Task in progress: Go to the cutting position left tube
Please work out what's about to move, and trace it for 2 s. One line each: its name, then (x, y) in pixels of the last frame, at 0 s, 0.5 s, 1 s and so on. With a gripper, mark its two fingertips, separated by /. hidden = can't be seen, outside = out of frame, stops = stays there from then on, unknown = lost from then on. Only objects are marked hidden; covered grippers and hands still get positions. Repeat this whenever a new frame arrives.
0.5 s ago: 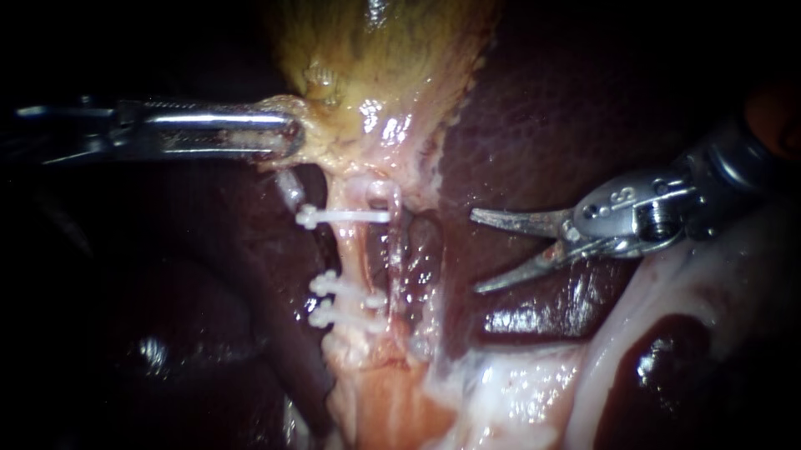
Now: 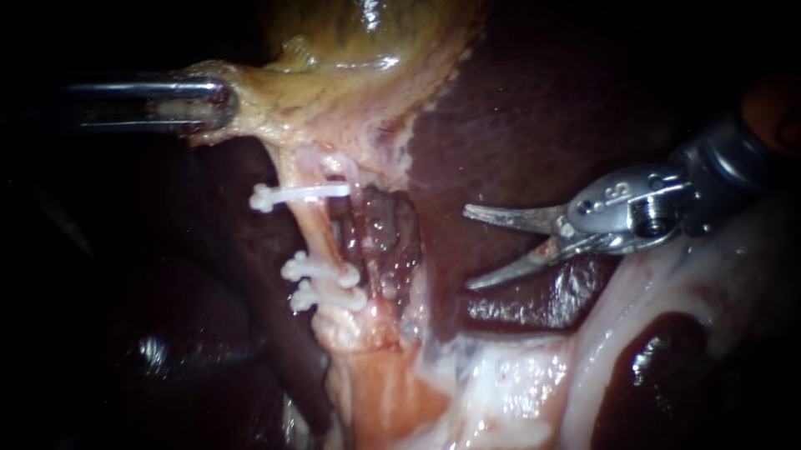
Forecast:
left gripper: (234, 98)/(232, 114) (235, 101)/(233, 117) (238, 104)/(236, 121) (244, 109)/(241, 125) (247, 111)/(244, 126)
right gripper: (464, 210)/(468, 285) (349, 219)/(345, 290) (331, 208)/(317, 268) (271, 215)/(257, 267) (230, 221)/(227, 276)

